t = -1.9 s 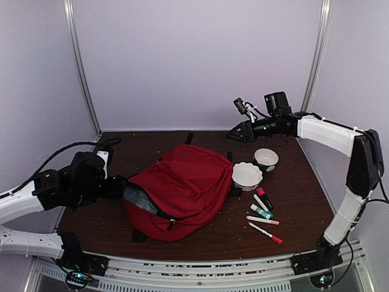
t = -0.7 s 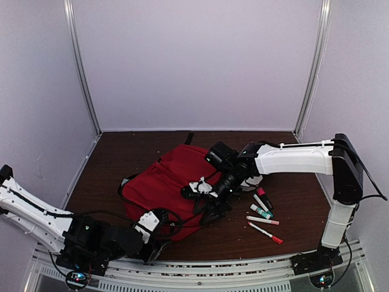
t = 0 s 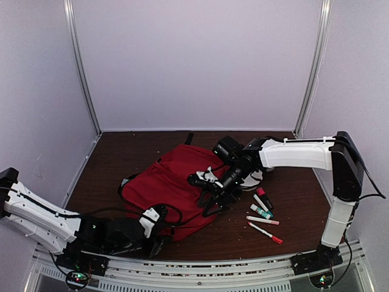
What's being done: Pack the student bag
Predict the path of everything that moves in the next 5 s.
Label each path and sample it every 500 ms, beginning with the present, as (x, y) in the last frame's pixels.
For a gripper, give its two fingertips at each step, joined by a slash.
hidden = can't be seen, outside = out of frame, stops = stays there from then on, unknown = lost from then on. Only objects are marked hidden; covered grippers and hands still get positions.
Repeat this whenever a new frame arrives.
red backpack: (179, 192) (179, 192) (179, 192) (179, 192) (179, 192) (177, 191) (177, 192) (177, 193) (186, 191) (202, 187) (200, 187)
white scalloped bowl: (248, 176) (248, 176) (248, 176) (248, 176) (248, 176) hidden hidden (248, 176) (251, 173) (256, 167) (257, 167)
dark cup with white interior: (266, 159) (266, 159) (266, 159) (266, 159) hidden (266, 159) (266, 159) (266, 159) (270, 158) (277, 155) hidden
robot's left gripper: (163, 228)/(172, 237) (178, 231)/(183, 238) (174, 223)/(182, 232) (170, 223)/(176, 227) (174, 225)/(176, 226) (167, 224)/(167, 225) (168, 228)/(168, 228) (154, 224)/(154, 224) (131, 220)/(131, 220) (137, 210)/(137, 210) (158, 199)/(169, 206)
robot's right gripper: (203, 216)/(198, 207) (207, 212)/(203, 204) (207, 212)/(203, 204) (207, 212)/(203, 204) (206, 214)/(202, 206) (190, 225)/(187, 214) (177, 225)/(176, 219) (187, 226)/(187, 226) (192, 207)/(192, 207) (239, 191)/(239, 191) (245, 209)/(242, 199)

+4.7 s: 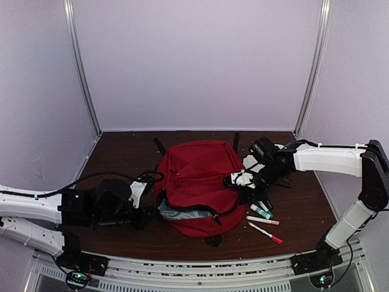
red backpack: (200, 187) (200, 187) (200, 187) (197, 185) (191, 181) stops
robot's left gripper: (155, 209)/(158, 211) (147, 189)/(159, 191) (165, 206)/(174, 202) (170, 184)/(170, 184) (159, 150)/(159, 150) (127, 157)/(135, 154) (160, 209)/(169, 214) (177, 218)/(187, 221) (185, 215)/(190, 216) (186, 215)/(186, 215) (188, 222)/(188, 222)
robot's right gripper: (239, 203)/(239, 197) (244, 209)/(241, 198) (237, 208)/(234, 198) (236, 210)/(232, 200) (231, 214)/(227, 205) (215, 208)/(211, 198) (213, 210)/(210, 200) (212, 209)/(209, 199) (213, 208)/(210, 199) (212, 209)/(209, 199) (207, 222)/(204, 210)

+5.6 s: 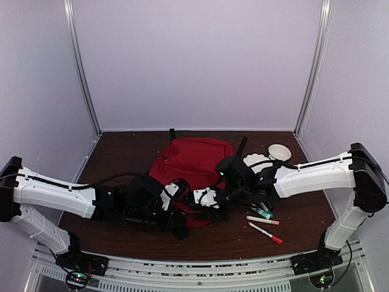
red backpack: (192, 182) (192, 181) (192, 181) (194, 181) (195, 182) (196, 183) (195, 185) (192, 187) (192, 188) (192, 189) (193, 192)
robot's left gripper: (186, 220)/(186, 220) (179, 218)/(179, 218) (149, 204)/(150, 204) (148, 200)/(148, 200) (153, 201)/(153, 201) (155, 203)/(155, 203) (154, 200)/(154, 200) (144, 201)/(144, 201) (149, 198)/(149, 198) (146, 195)/(146, 195) (147, 211)/(147, 211)
robot's right gripper: (195, 219)/(194, 211) (193, 209)/(192, 208) (207, 209)/(207, 208) (214, 210)/(212, 205) (182, 210)/(181, 199) (176, 212)/(176, 212) (181, 219)/(181, 218) (184, 222)/(184, 221) (192, 231)/(192, 231) (196, 231)/(196, 231) (211, 220)/(211, 220)

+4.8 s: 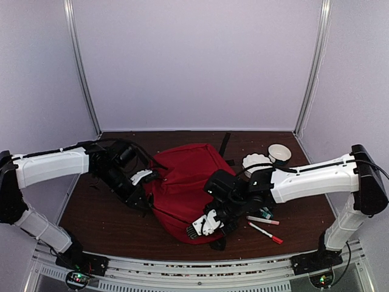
red backpack: (193, 192) (194, 191) (195, 191) (195, 192) (195, 192) (191, 196) (185, 203) (180, 209) stops
robot's left gripper: (148, 210)/(148, 210) (151, 205)/(151, 205) (158, 210)/(158, 210) (159, 216)/(159, 216) (157, 217)/(157, 217) (144, 207)/(144, 207) (135, 200)/(141, 200) (118, 167)/(125, 169) (125, 158)/(132, 161) (167, 179)/(171, 184) (179, 201)/(183, 208)
robot's right gripper: (208, 229)/(207, 228) (215, 220)/(214, 219) (210, 223)/(204, 211) (178, 232)/(178, 220) (168, 223)/(168, 223) (169, 228)/(168, 227) (168, 236)/(168, 236) (126, 234)/(127, 227) (189, 194)/(188, 179) (249, 176)/(257, 157) (258, 186)/(266, 168)

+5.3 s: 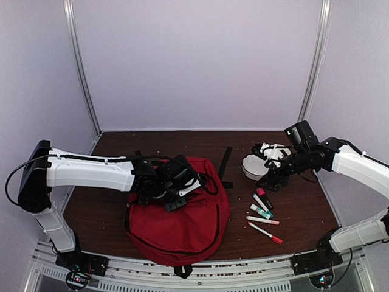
black highlighter with pink cap: (264, 198) (264, 198) (265, 198) (266, 198) (270, 196) (271, 190) (270, 182) (267, 182) (259, 180) (255, 179) (255, 180)
robot's left gripper: (177, 192)/(181, 200) (175, 180)/(180, 189) (164, 157)/(175, 170) (162, 159)/(174, 172) (162, 160)/(173, 173) (172, 173)/(179, 185) (182, 189)/(185, 201) (181, 186)/(181, 187) (180, 175)/(181, 178) (167, 191)/(169, 200) (165, 189)/(165, 191)
robot's right gripper: (257, 185)/(265, 166) (265, 196)/(270, 180) (263, 197)/(268, 186) (264, 199)/(269, 189) (270, 202)/(273, 195) (271, 193)/(274, 189) (270, 186)/(272, 182) (268, 186)/(270, 181) (259, 184)/(261, 179) (256, 183)/(258, 178) (255, 184)/(257, 179)

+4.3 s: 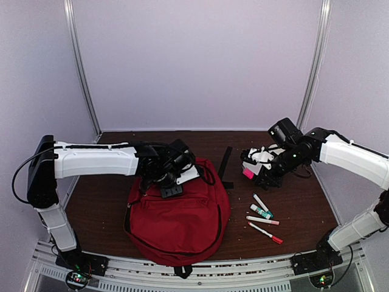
black highlighter with pink cap: (255, 179) (255, 180) (253, 181) (219, 189) (188, 200) (176, 201) (211, 195) (227, 202) (223, 199) (219, 195) (217, 193)
robot's left gripper: (174, 182)/(177, 190) (163, 189)/(165, 198) (168, 183)/(168, 183) (171, 171)/(171, 171) (173, 171)/(173, 171) (171, 169)/(171, 169) (161, 163)/(166, 173) (167, 181)/(172, 195) (169, 170)/(173, 181) (176, 181)/(179, 196) (176, 181)/(179, 193)
robot's right gripper: (256, 184)/(258, 178) (255, 184)/(257, 179) (255, 186)/(257, 180) (220, 191)/(220, 184) (189, 199)/(187, 191) (182, 193)/(180, 186) (210, 191)/(210, 182) (232, 204)/(231, 196) (221, 197)/(221, 189) stops

